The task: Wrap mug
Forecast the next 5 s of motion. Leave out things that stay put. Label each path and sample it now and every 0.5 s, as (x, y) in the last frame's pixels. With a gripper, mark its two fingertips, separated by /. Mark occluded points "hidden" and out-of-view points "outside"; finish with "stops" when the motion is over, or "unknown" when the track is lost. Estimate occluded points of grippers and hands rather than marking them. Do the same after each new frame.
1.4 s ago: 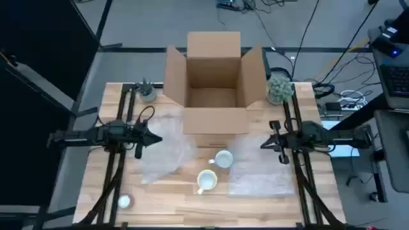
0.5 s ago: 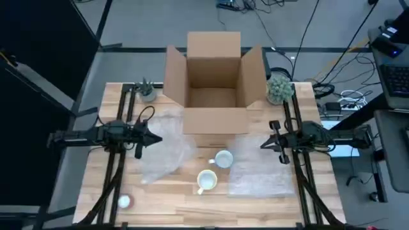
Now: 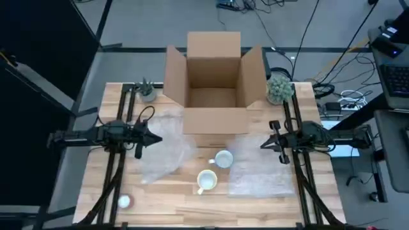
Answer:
right gripper: (260, 146)/(260, 148) (260, 144)/(260, 145) (261, 142)/(261, 143) (260, 134)/(260, 135) (258, 126)/(258, 130) (256, 127)/(255, 135) (258, 130)/(256, 140) (258, 133)/(257, 140) (257, 145)/(257, 147) (258, 174)/(259, 175) (261, 219)/(263, 220)

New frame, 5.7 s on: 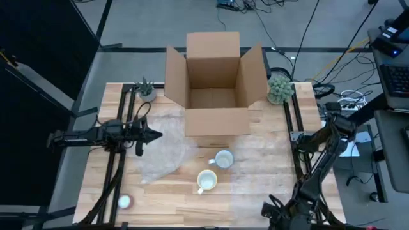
light blue mug: (223, 159) (223, 159) (223, 159) (223, 159) (223, 159) (223, 159) (223, 159) (223, 159) (224, 160) (228, 159) (263, 163)
right gripper: (267, 229)/(272, 229) (258, 201)/(264, 204) (251, 173)/(258, 180) (252, 158)/(258, 166) (253, 157)/(256, 162) (248, 151)/(247, 158) (243, 146)/(239, 154) (231, 150)/(228, 157) (226, 153)/(224, 160) (234, 155)/(233, 158) (267, 158)/(268, 160)

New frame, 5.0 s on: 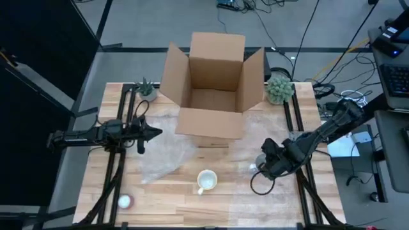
bubble wrap sheet: (262, 174) (262, 174) (262, 174) (262, 174) (262, 174) (262, 174) (262, 171) (263, 162) (263, 150) stops
right gripper: (267, 158)/(268, 160) (267, 156)/(270, 160) (265, 172)/(267, 178) (262, 199)/(262, 208) (261, 206)/(261, 213) (260, 213)/(261, 217) (262, 208)/(263, 210) (268, 181)/(269, 183) (270, 155)/(271, 157) (268, 145)/(269, 148) (267, 143)/(268, 149)

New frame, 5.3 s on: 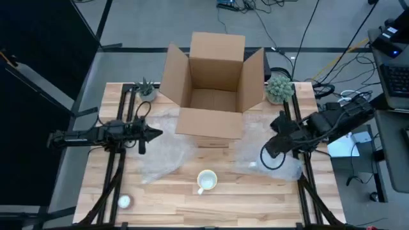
right gripper: (266, 142)/(268, 149) (264, 153)/(267, 160) (262, 159)/(267, 165) (264, 160)/(266, 163) (266, 157)/(268, 160) (269, 153)/(271, 157) (263, 160)/(261, 168) (263, 164)/(267, 171) (267, 162)/(270, 165) (267, 158)/(270, 162) (265, 157)/(269, 161)

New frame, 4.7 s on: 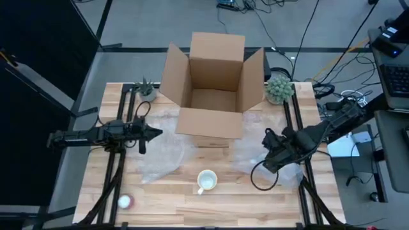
left gripper: (163, 133)/(163, 132) (163, 133)/(163, 132) (163, 133)/(163, 132) (163, 133)/(163, 132) (163, 133)/(163, 132) (163, 133)/(163, 132) (163, 133)/(163, 132) (163, 136)/(163, 135) (175, 149)/(175, 148) (189, 165)/(189, 163) (211, 174)/(211, 172)
right gripper: (267, 157)/(270, 161) (265, 157)/(268, 162) (267, 157)/(270, 160) (263, 157)/(267, 161) (263, 154)/(266, 158) (261, 158)/(265, 164) (260, 161)/(263, 164) (260, 162)/(262, 165) (260, 164)/(262, 167) (260, 167)/(262, 169) (260, 168)/(262, 170)

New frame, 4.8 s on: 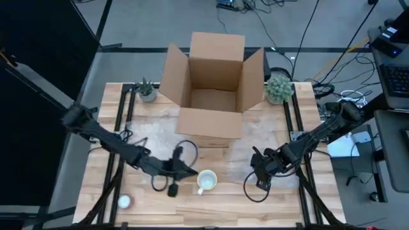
left gripper: (198, 174)/(198, 172) (230, 174)/(230, 172) (251, 171)/(251, 169) (257, 174)/(257, 172) (257, 174)/(257, 173) (258, 174)/(258, 173) (255, 174)/(255, 173) (249, 174)/(249, 171) (252, 174)/(252, 170) (257, 173)/(258, 171) (259, 173)/(259, 172)

